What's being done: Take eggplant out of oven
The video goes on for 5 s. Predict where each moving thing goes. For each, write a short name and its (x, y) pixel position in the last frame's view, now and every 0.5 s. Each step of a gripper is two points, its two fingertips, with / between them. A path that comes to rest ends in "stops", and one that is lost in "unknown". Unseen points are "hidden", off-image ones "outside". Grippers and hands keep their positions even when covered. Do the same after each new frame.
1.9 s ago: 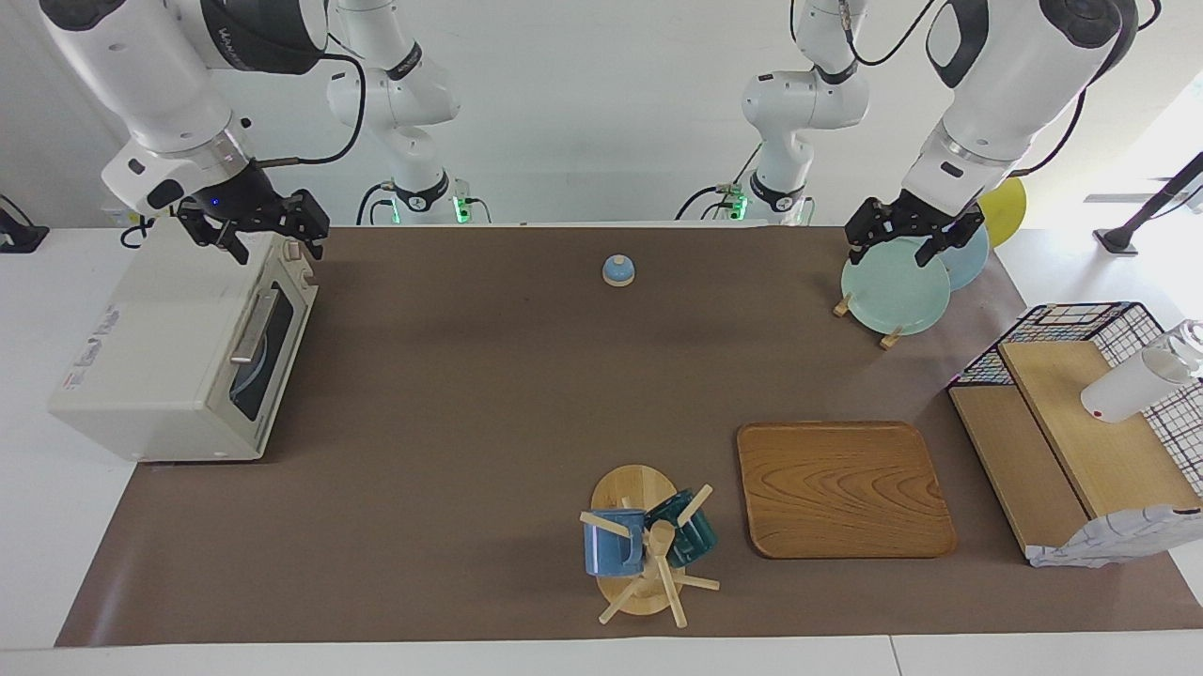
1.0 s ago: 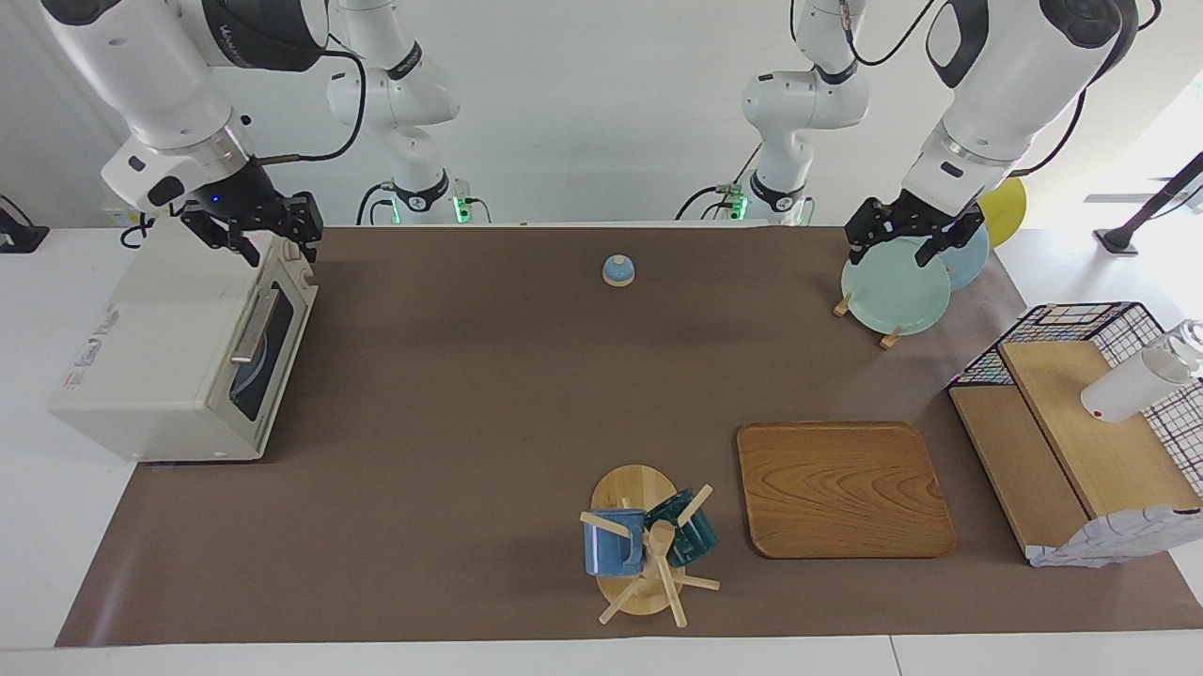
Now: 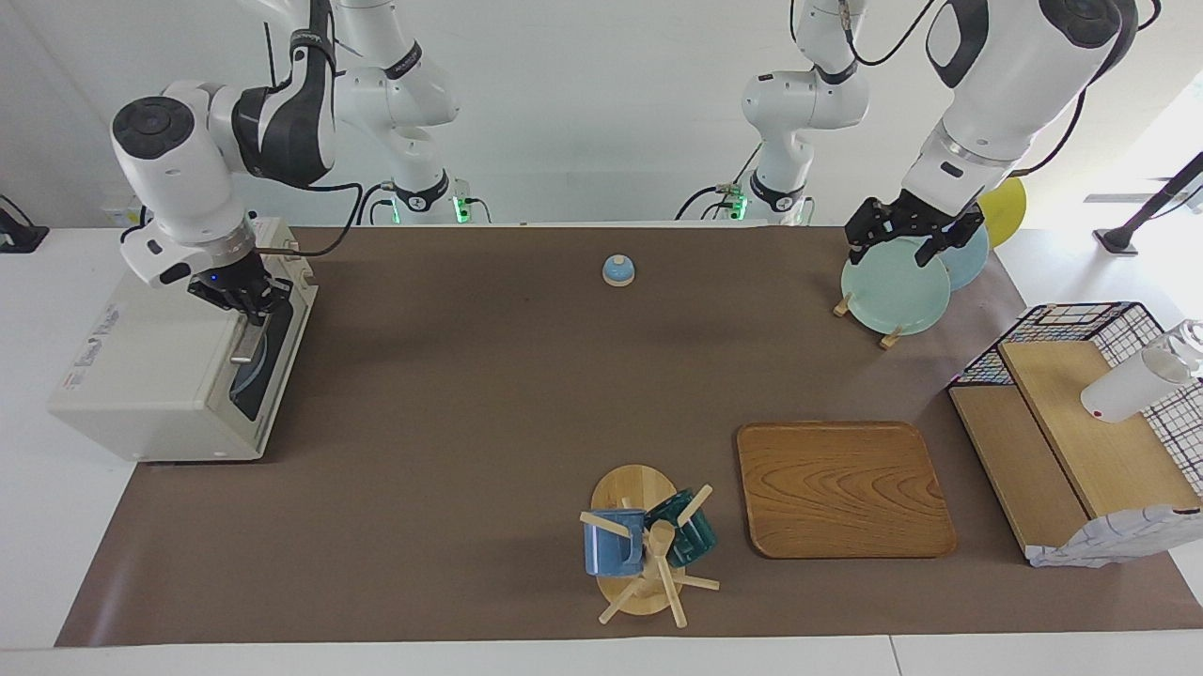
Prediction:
toaster oven door: (269, 353) (269, 353) (278, 354) (300, 360) (324, 371) (329, 379) stops
light blue plate: (229, 359) (229, 359) (229, 359) (236, 359) (251, 361) (261, 362) (261, 362) (261, 362) (261, 362) (261, 362) (283, 361)
dark purple eggplant: hidden hidden hidden (234, 357) (255, 357) (271, 359) (271, 359) (271, 359) (271, 359) (271, 359) (288, 358)
robot's right gripper: (257, 321)/(258, 321) (260, 325)/(260, 325) (281, 331)/(281, 331) (339, 355)/(339, 355) (372, 382)/(372, 382) (381, 399)/(382, 399) (365, 375)/(388, 375) (319, 358)/(342, 361) (309, 356)/(332, 358) (310, 356)/(320, 357) (320, 356)/(321, 356)

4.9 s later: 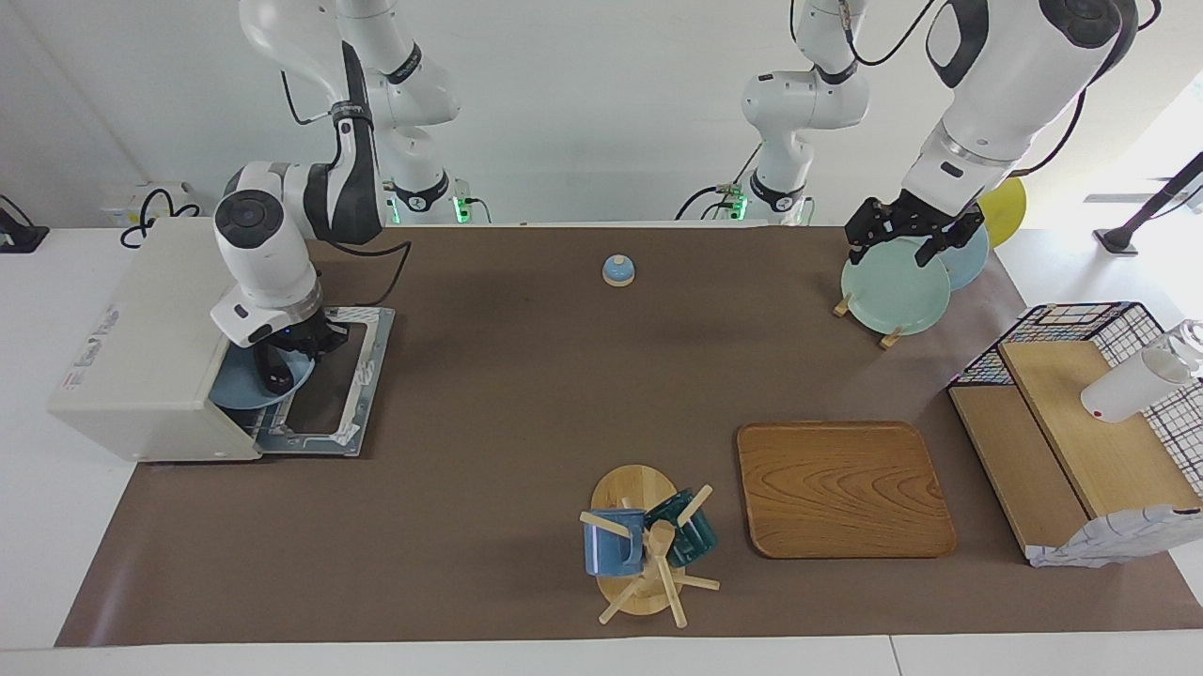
toaster oven door: (329, 379) (329, 379) (329, 379) (329, 379) (329, 379) (329, 379) (329, 379) (329, 379) (322, 372) (291, 360) (269, 353)
light blue plate: (259, 361) (387, 364) (535, 363) (579, 367) stops
dark purple eggplant: (269, 357) (370, 362) (513, 361) (558, 362) (579, 366) stops
robot's left gripper: (858, 260)/(919, 260) (858, 260)/(919, 260) (858, 260)/(919, 260) (858, 260)/(919, 260) (858, 260)/(919, 260) (857, 260)/(919, 260) (752, 276)/(812, 279) (597, 326)/(650, 330) (558, 366)/(607, 371) stops
robot's right gripper: (314, 358)/(316, 358) (432, 353)/(434, 353) (594, 357)/(596, 357) (637, 362)/(638, 363) (603, 359)/(621, 361) (461, 366)/(462, 366) (391, 383)/(392, 383) (381, 381)/(382, 381) (377, 378)/(380, 378) (288, 336)/(292, 336) (266, 296)/(274, 295)

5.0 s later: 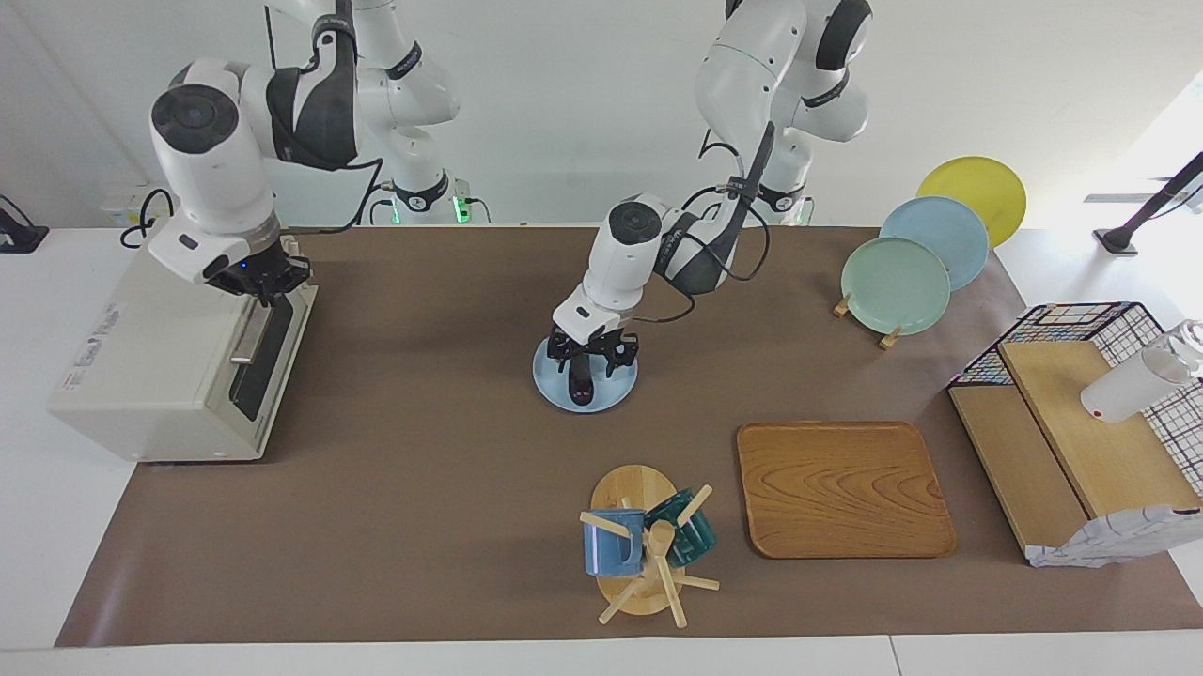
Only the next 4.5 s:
dark purple eggplant: (581, 366) (589, 370) (632, 373) (763, 404) (831, 461) (847, 488) stops
robot's left gripper: (560, 374)/(605, 378) (572, 379)/(595, 381) (593, 380)/(613, 381) (760, 404)/(783, 405) (812, 462)/(834, 464) (838, 492)/(860, 492) (840, 491)/(876, 492) (846, 470)/(903, 473) (889, 332)/(953, 336) (875, 262)/(936, 263)
robot's right gripper: (265, 300)/(271, 299) (270, 277)/(301, 274) (250, 273)/(318, 268) (239, 270)/(307, 267) stops

